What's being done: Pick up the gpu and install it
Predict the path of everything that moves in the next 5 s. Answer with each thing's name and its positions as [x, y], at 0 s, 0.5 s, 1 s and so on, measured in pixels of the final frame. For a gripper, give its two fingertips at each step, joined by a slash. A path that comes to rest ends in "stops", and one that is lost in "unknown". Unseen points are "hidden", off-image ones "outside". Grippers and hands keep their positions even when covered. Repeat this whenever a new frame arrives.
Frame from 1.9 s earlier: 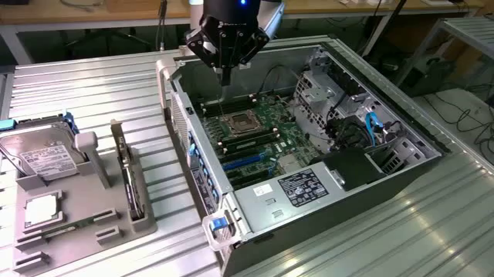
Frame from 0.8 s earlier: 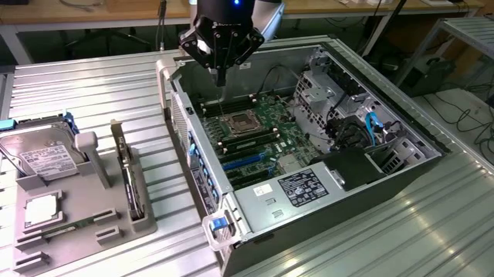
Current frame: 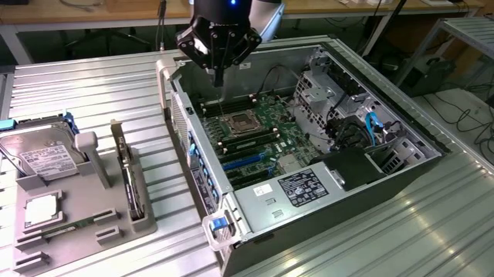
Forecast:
gripper: [217, 83]/[217, 83] [216, 83]/[216, 83] [215, 84]/[214, 84] [214, 84]/[213, 84] [213, 84]/[212, 84] [211, 84]/[211, 84] [210, 84]/[210, 84] [209, 85]/[208, 85] stops

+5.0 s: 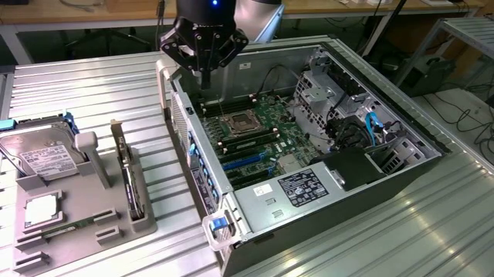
gripper: [205, 85]/[204, 85] [203, 86]/[203, 86] [202, 86]/[202, 86] [201, 86]/[200, 86] [199, 86]/[199, 86] [198, 86]/[198, 86] [197, 87]/[196, 87] [195, 87]/[195, 87] stops

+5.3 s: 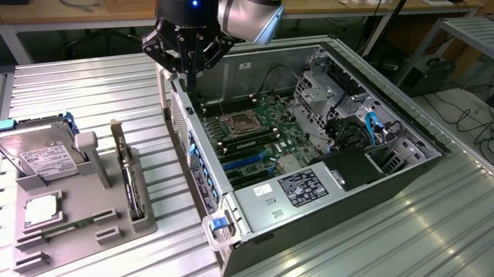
gripper: [191, 88]/[191, 88] [190, 88]/[190, 88] [189, 88]/[189, 88] [188, 88]/[187, 88] [186, 89]/[186, 89] [185, 89]/[185, 89] [184, 89]/[184, 89] [183, 90]/[183, 90] [182, 90]/[181, 90] [180, 90]/[179, 90] [177, 91]/[177, 91]

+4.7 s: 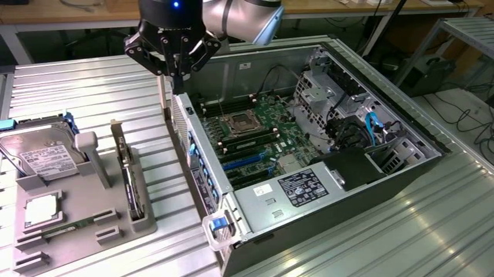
gripper: [179, 90]/[178, 91] [176, 91]/[176, 91] [174, 92]/[174, 92] [172, 92]/[172, 92] [171, 92]/[170, 92] [169, 93]/[169, 93] [167, 94]/[166, 94] [165, 94]/[164, 94] [163, 95]/[163, 95] [161, 96]/[161, 96] [159, 97]/[159, 97]

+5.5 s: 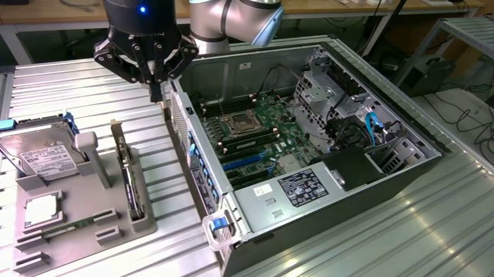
gripper: [157, 98]/[157, 98] [156, 99]/[155, 99] [154, 100]/[154, 100] [152, 101]/[152, 101] [149, 103]/[149, 103] [139, 105]/[139, 105] [130, 108]/[130, 108] [120, 110]/[120, 110] [109, 113]/[109, 113] [103, 114]/[102, 114] [102, 114]/[102, 114]

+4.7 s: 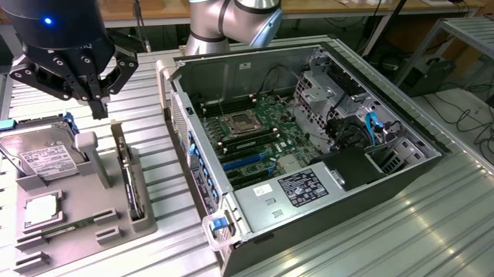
gripper: [102, 114]/[102, 114] [102, 114]/[102, 114] [102, 114]/[102, 114] [103, 114]/[101, 115] [115, 112]/[88, 116] [122, 109]/[78, 116] stops

